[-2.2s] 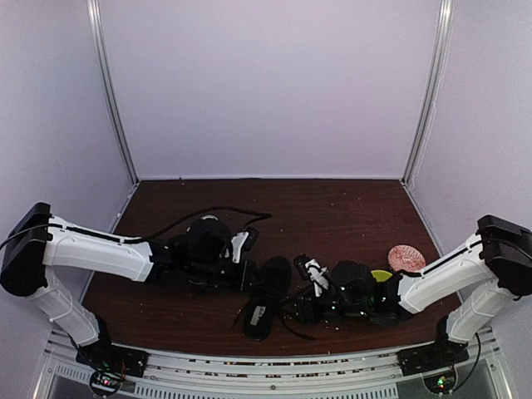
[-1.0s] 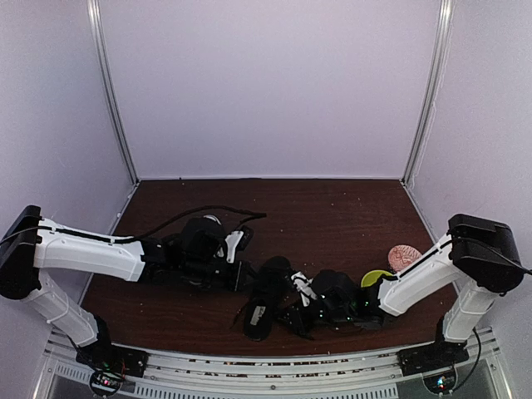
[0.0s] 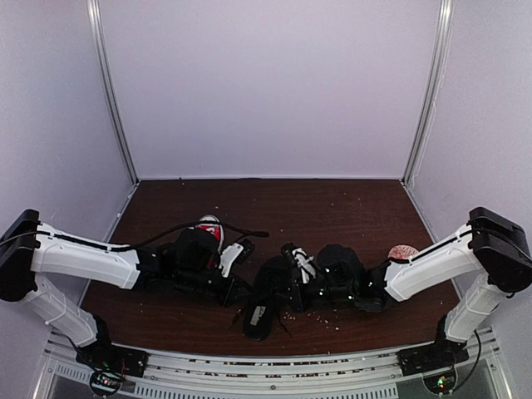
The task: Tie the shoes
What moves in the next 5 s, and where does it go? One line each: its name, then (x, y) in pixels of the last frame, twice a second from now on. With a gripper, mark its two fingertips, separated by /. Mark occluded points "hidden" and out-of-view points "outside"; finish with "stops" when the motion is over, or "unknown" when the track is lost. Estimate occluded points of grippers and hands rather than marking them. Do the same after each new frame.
left gripper: (252, 293)/(249, 300) (249, 298)/(248, 300) (241, 275)/(240, 278) (260, 290)/(257, 296) (256, 301)/(255, 306) (256, 297)/(254, 301) (262, 289)/(261, 293) (264, 284)/(263, 288) (264, 283)/(263, 286) (264, 283)/(263, 287) (264, 289)/(263, 292)
right gripper: (275, 295)/(276, 298) (277, 296)/(278, 299) (277, 296)/(278, 299) (275, 296)/(276, 299) (268, 294)/(269, 297) (265, 301)/(266, 304) (265, 303)/(266, 306) (271, 303)/(272, 306) (271, 301)/(272, 304) (264, 298)/(264, 301) (261, 298)/(262, 301)

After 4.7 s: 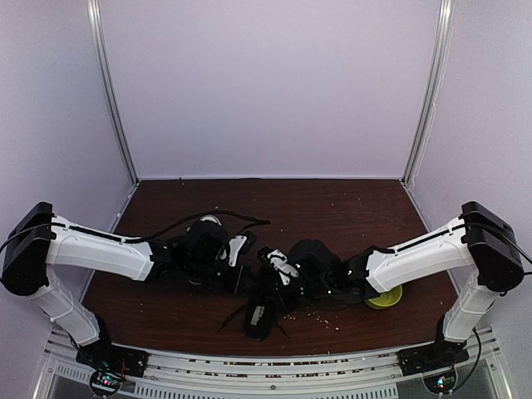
left gripper: (264, 283)/(263, 287) (264, 291)/(262, 295) (259, 287)/(258, 290) (257, 282)/(256, 285) (263, 288)/(261, 292) (264, 287)/(263, 292) (260, 293)/(259, 298) (256, 300)/(255, 304) (256, 299)/(254, 303) (259, 292)/(257, 296) (260, 291)/(259, 295)

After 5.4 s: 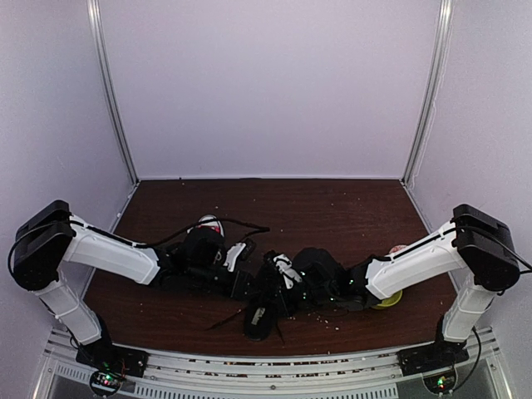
right gripper: (263, 299)/(264, 303) (263, 299)/(264, 303) (264, 300)/(265, 303) (269, 297)/(270, 301) (274, 295)/(275, 298) (269, 289)/(270, 293) (260, 285)/(262, 291) (265, 290)/(266, 295) (274, 298)/(275, 301) (272, 297)/(273, 301) (253, 276)/(257, 284)

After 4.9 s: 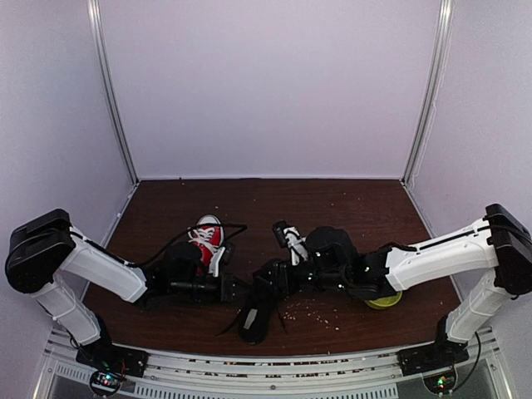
left gripper: (251, 287)/(250, 290) (252, 288)/(251, 291) (252, 288)/(251, 291) (251, 287)/(250, 293) (259, 289)/(258, 296) (261, 293)/(260, 298) (259, 293)/(258, 297) (253, 291)/(252, 295) (250, 292)/(250, 294) stops
right gripper: (253, 273)/(256, 282) (258, 292)/(260, 297) (263, 297)/(264, 301) (264, 296)/(265, 300) (264, 296)/(265, 299) (264, 296)/(265, 299) (265, 296)/(266, 300) (267, 297)/(267, 301) (274, 278)/(276, 284) (273, 297)/(275, 303) (274, 299)/(275, 303)

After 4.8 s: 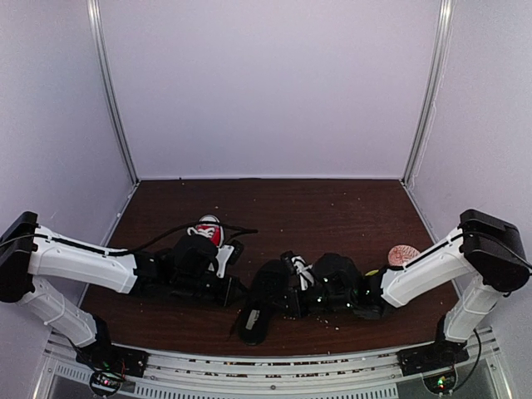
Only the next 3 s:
left gripper: (250, 292)/(249, 294) (240, 295)/(239, 298) (234, 292)/(233, 295) (229, 290)/(228, 293) (227, 288)/(226, 292) (211, 251)/(210, 255) (194, 209)/(192, 214)
right gripper: (270, 300)/(271, 304) (282, 296)/(283, 299) (290, 295)/(291, 298) (295, 295)/(296, 298) (295, 294)/(296, 297) (313, 258)/(314, 262) (333, 218)/(335, 223)

